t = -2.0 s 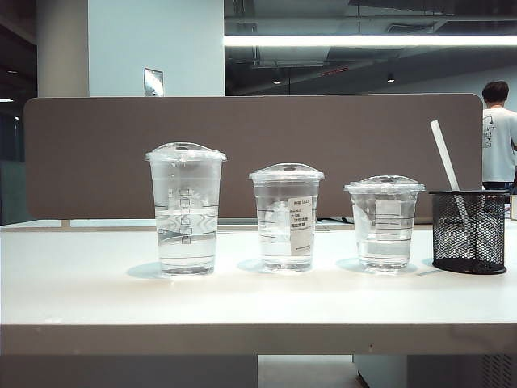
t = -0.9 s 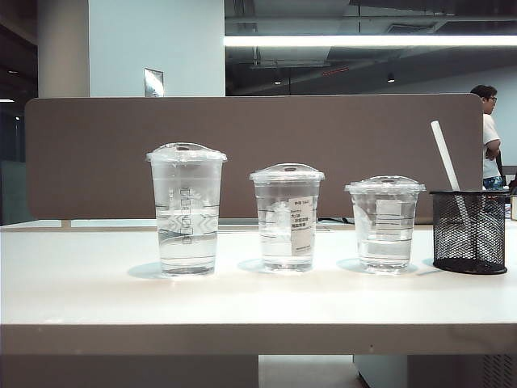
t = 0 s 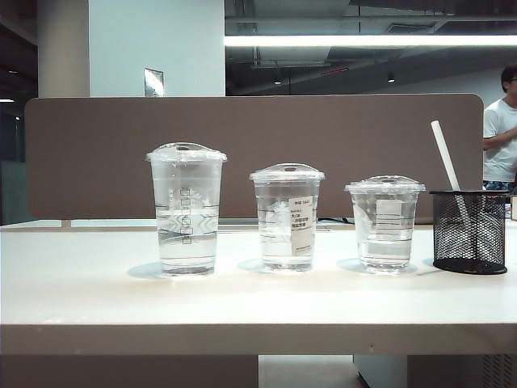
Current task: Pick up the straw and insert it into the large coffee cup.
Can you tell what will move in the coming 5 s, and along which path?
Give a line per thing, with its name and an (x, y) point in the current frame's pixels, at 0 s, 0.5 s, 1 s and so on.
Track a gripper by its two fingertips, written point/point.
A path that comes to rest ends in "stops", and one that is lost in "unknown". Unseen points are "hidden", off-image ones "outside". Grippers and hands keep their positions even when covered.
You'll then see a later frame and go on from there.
white straw: (457, 194) (457, 194) (457, 194) (457, 194) (456, 193) (452, 188) (430, 122) (372, 30) (258, 7) (174, 28) (180, 53)
robot's right gripper: outside outside outside (445, 138)/(467, 131) (435, 152)/(457, 141) (421, 162)/(430, 157) (413, 129)/(417, 127) outside outside outside outside

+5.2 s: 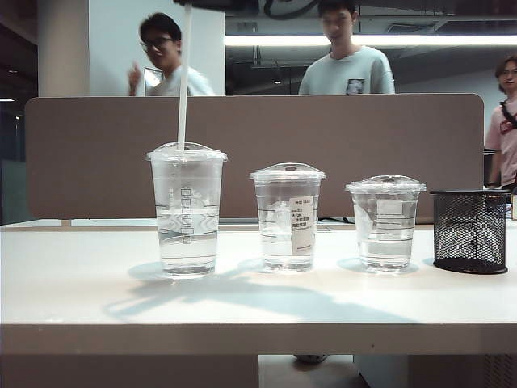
white straw: (185, 64) (182, 100) (181, 152) (183, 180) stops
robot's left gripper: outside outside outside outside outside outside outside (28, 5)/(28, 5) (35, 95)/(35, 95) (29, 142)/(29, 142) (4, 124)/(4, 124)
robot's right gripper: outside (161, 34)/(167, 36) (153, 93)/(159, 94) (144, 108)/(169, 112) (154, 64)/(186, 73) outside outside outside (464, 72)/(465, 72) (485, 223)/(486, 223) (494, 238)/(494, 238)

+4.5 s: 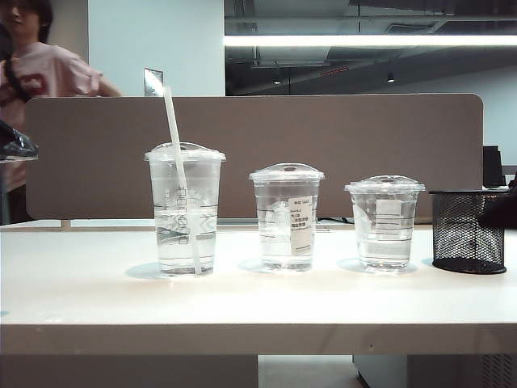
robot's left gripper: (29, 142)/(29, 142) (6, 126)/(6, 126) outside outside outside outside outside outside outside outside outside
robot's right gripper: (481, 211)/(481, 211) (494, 239)/(494, 238) outside outside stops

